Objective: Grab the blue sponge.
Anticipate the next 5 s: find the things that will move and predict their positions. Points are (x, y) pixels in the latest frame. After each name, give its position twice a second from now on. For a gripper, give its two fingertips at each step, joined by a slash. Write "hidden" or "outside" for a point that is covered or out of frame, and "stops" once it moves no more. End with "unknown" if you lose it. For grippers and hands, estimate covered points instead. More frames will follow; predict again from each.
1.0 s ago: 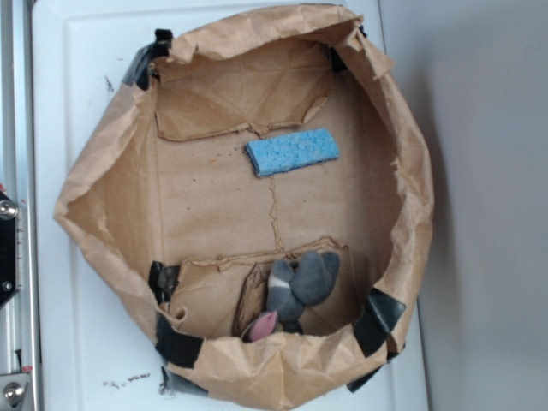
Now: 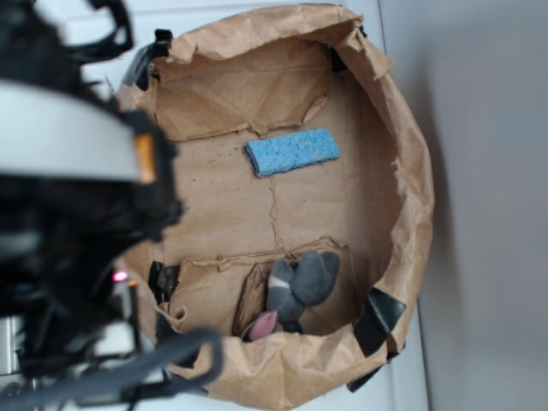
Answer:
black robot gripper: (128, 287)/(146, 163) (211, 249)/(223, 138) (230, 240)/(241, 131) (261, 227)/(271, 127) (256, 207)/(267, 112) (263, 188)/(272, 100) (269, 194)/(277, 107) (274, 204)/(281, 116) (289, 206)/(295, 120) (302, 207)/(305, 121) (298, 190)/(299, 125)

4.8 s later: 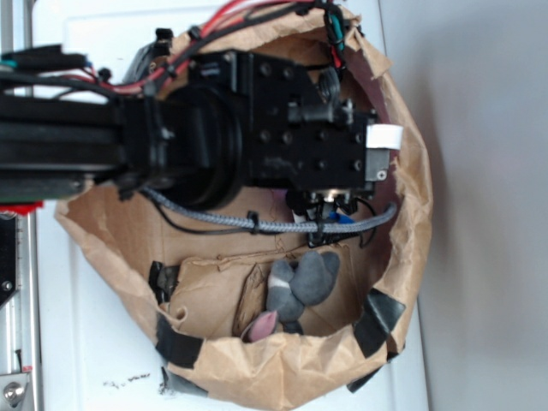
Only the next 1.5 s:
black robot gripper: (302, 199)/(304, 120) (292, 177)/(290, 133) (279, 177)/(277, 140) (257, 207)/(254, 162)

